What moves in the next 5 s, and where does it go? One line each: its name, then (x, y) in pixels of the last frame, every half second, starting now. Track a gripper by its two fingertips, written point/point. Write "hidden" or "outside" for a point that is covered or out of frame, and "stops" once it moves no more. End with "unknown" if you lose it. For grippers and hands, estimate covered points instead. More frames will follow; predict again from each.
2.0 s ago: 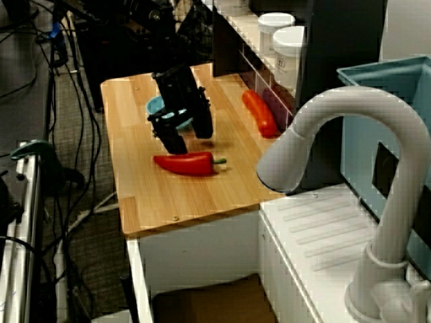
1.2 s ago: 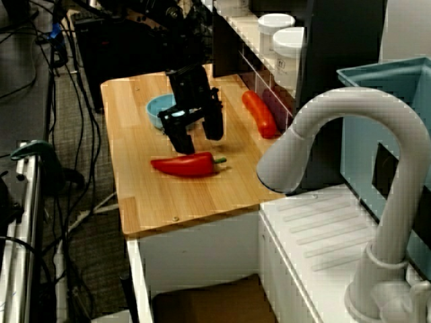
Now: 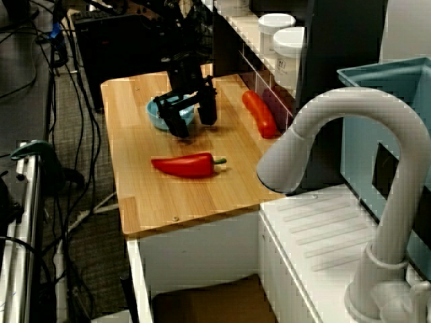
red chili pepper: (188, 164) (188, 164) (188, 164) (188, 164) (188, 164) (188, 164) (188, 164) (188, 164) (188, 165) (188, 164) (179, 152)
light blue bowl: (170, 112) (166, 106) (159, 100) stops
black robot gripper: (181, 136)/(209, 123) (172, 125)/(200, 112) (162, 114)/(189, 102) (160, 116)/(187, 106) (174, 118)/(195, 108) (170, 128)/(186, 114) (166, 139)/(181, 122) (169, 151)/(184, 132) (178, 167)/(192, 147) (181, 179)/(193, 159) (172, 161)/(182, 146)

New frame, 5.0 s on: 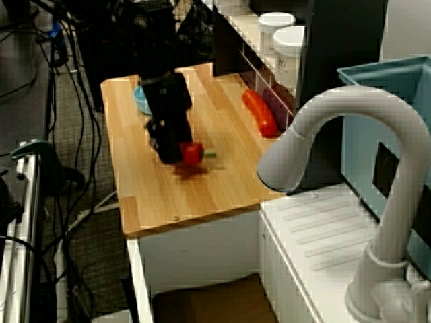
red chili pepper: (179, 152) (162, 79) (146, 57) (151, 78) (154, 84) (151, 88) (149, 91) stops
black robot gripper: (172, 161)/(182, 146) (152, 90)/(162, 76) (135, 69)/(147, 57) (144, 90)/(155, 76) (147, 96)/(158, 81) (140, 96)/(154, 82) (134, 88)/(151, 74) (130, 71)/(151, 58) (127, 70)/(150, 57) (123, 76)/(150, 64) (123, 91)/(153, 81)

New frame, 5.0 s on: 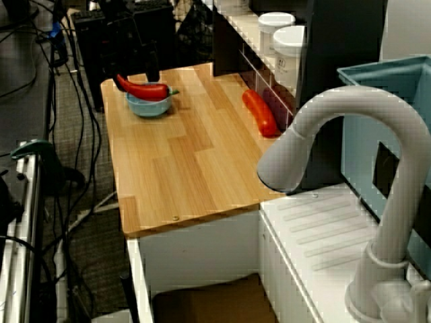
red chili pepper: (147, 91) (148, 93) (154, 101) (155, 112) (156, 123) (166, 134) (172, 145) (173, 156) (173, 161) stops
light blue bowl: (148, 100) (150, 102) (157, 110) (158, 121) (158, 132) (168, 143) (175, 154) (176, 166) (176, 170) stops
black robot gripper: (123, 91)/(153, 81) (128, 103)/(155, 92) (133, 109)/(162, 99) (133, 119)/(164, 108) (133, 129)/(165, 118) (140, 137)/(173, 126) (145, 147)/(178, 136) (144, 159)/(178, 147) stops

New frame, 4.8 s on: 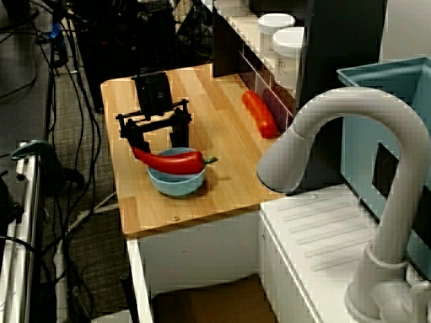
red chili pepper: (173, 162) (173, 162) (174, 162) (174, 162) (174, 162) (174, 162) (174, 162) (174, 162) (170, 160) (166, 157) (161, 136)
light blue bowl: (176, 171) (177, 171) (178, 172) (178, 172) (178, 172) (178, 172) (178, 172) (178, 172) (177, 166) (177, 161) (181, 164)
black robot gripper: (145, 158)/(180, 149) (145, 163)/(179, 150) (140, 159)/(174, 147) (135, 147)/(167, 135) (130, 132)/(164, 120) (143, 144)/(168, 130) (150, 153)/(170, 138) (155, 165)/(172, 148) (164, 174)/(175, 154) (170, 177)/(178, 155) (164, 154)/(172, 133)

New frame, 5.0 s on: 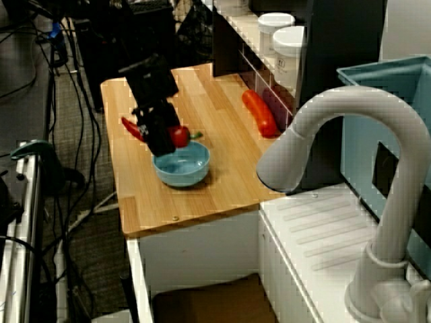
red chili pepper: (161, 136) (154, 108) (145, 78) (147, 84) (150, 90) (161, 105) (162, 110) (170, 116) (175, 119) stops
black robot gripper: (164, 154)/(172, 133) (156, 125)/(165, 106) (150, 96)/(158, 76) (153, 101)/(160, 82) (156, 106)/(162, 87) (154, 111)/(163, 94) (152, 113)/(162, 98) (165, 117)/(176, 101) (178, 109)/(191, 94) (190, 120)/(205, 100) (198, 129)/(220, 111)

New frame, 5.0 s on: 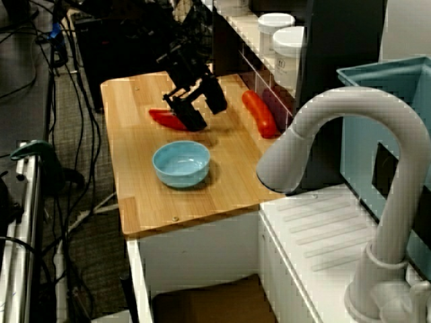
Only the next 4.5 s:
black robot gripper: (198, 129)/(220, 111) (206, 136)/(231, 119) (215, 143)/(243, 127) (219, 148)/(249, 133) (225, 148)/(254, 131) (228, 146)/(257, 128) (232, 143)/(260, 124) (238, 142)/(264, 122) (244, 148)/(270, 129) (250, 153)/(275, 134)

